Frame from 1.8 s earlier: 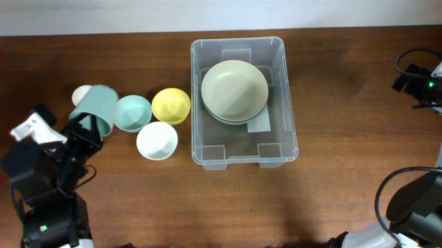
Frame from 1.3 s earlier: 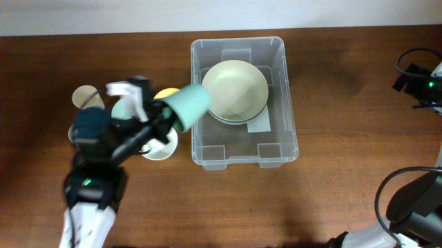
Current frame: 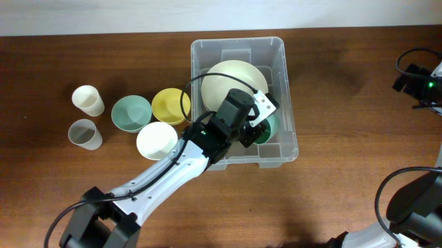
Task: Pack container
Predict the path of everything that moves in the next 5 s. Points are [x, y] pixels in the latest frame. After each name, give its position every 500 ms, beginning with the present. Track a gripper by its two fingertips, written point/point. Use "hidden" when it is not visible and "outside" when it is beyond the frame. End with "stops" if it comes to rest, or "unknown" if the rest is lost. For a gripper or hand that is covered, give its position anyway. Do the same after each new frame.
green cup: [265, 129] [271, 137] [269, 138] [266, 137] [263, 135] stops
robot's left gripper: [258, 113]/[259, 114] [264, 121]/[264, 122] [262, 124]/[262, 124] [257, 126]/[258, 127] [254, 117]/[264, 130] [247, 92]/[269, 113] [160, 61]/[195, 64] [53, 125]/[83, 100] [56, 151]/[78, 124] [67, 151]/[82, 133] [72, 147]/[82, 134]

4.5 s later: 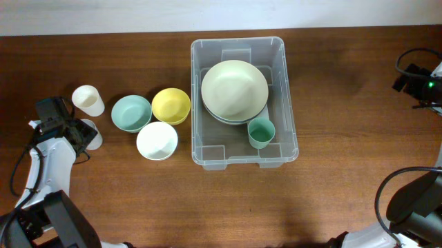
grey cup: [86, 134] [86, 134] [85, 124] [99, 90] [202, 94] [252, 123] [255, 127] [260, 129] stops
robot's left gripper: [67, 151]/[82, 133] [72, 147]/[82, 134] [78, 143]/[79, 143] [81, 91]/[82, 90] [204, 86]/[205, 87] [247, 112]/[247, 112] [244, 114]/[244, 114] [240, 99]/[258, 119] [199, 72]/[224, 84] [98, 99]/[133, 92] [67, 110]/[86, 95]

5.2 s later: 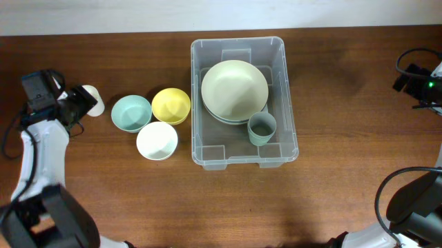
cream cup: [88, 101] [88, 103] [96, 90] [128, 74] [180, 93] [232, 113] [263, 124] stops
small teal bowl: [131, 114] [131, 114] [131, 114] [131, 114] [131, 114] [131, 114] [131, 114] [131, 114] [131, 114] [120, 103] [182, 102]
small white bowl: [157, 141] [157, 141] [157, 141] [157, 141] [157, 141] [157, 141] [157, 141] [157, 141] [157, 141] [167, 155] [169, 159]
robot's left gripper: [69, 111]/[86, 95] [75, 121]/[90, 103] [81, 101]/[81, 101] [162, 68]/[163, 68] [246, 111]/[246, 112] [253, 110]/[253, 111] [240, 99]/[256, 110] [117, 91]/[143, 83] [115, 127]/[135, 114] [113, 122]/[113, 122] [170, 95]/[170, 95]

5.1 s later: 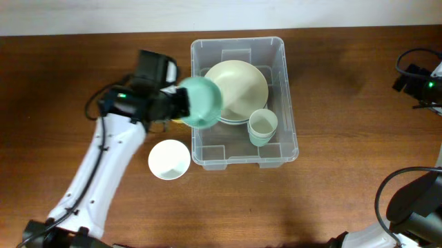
small teal bowl: [198, 103] [207, 117] [216, 132] [221, 141] stops
small yellow bowl: [179, 105] [179, 105] [179, 105] [178, 105] [176, 105] [183, 107] [205, 113] [223, 123] [223, 140] stops
robot's left gripper: [182, 103]/[182, 103] [204, 121]/[206, 121] [162, 100]/[190, 97] [146, 106]/[171, 98] [152, 112]/[165, 106] [150, 107]/[150, 107] [173, 90]/[173, 90] [200, 114]/[209, 115] [150, 109]/[161, 107] [153, 151]/[162, 148] [144, 158]/[157, 154]

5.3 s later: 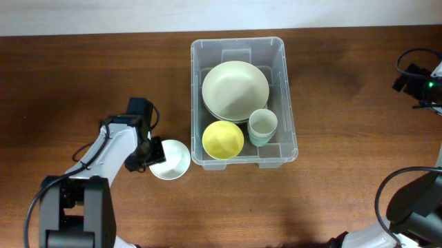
small white bowl: [169, 159] [173, 152] [182, 114] [209, 128] [222, 140] stops
robot's left gripper: [142, 163]/[159, 157] [159, 156]/[159, 156] [145, 108]/[145, 108] [200, 127]/[202, 127] [161, 106]/[195, 101] [95, 106]/[130, 90] stops
robot's right gripper: [399, 81]/[429, 99] [399, 81]/[429, 99] [399, 81]/[429, 99] [399, 81]/[429, 99] [399, 81]/[429, 99] [399, 81]/[429, 99] [399, 81]/[429, 99] [399, 81]/[429, 99] [383, 57]/[420, 71] [300, 82]/[348, 66] [338, 144]/[391, 122]

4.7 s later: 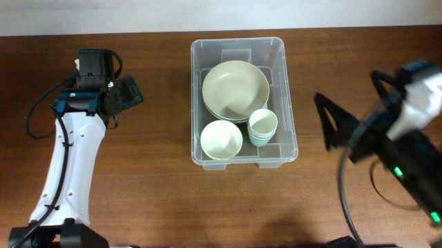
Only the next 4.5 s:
robot's left gripper: [95, 106]/[130, 90] [95, 106]/[130, 90] [95, 106]/[130, 90] [95, 106]/[130, 90] [95, 106]/[130, 90] [95, 106]/[130, 90] [95, 106]/[130, 90] [95, 106]/[130, 90] [64, 104]/[106, 83] [33, 187]/[81, 163]
robot's right gripper: [316, 97]/[367, 77] [327, 164]/[374, 147] [315, 141]/[356, 135] [310, 146]/[348, 143] [306, 152]/[342, 149] stops

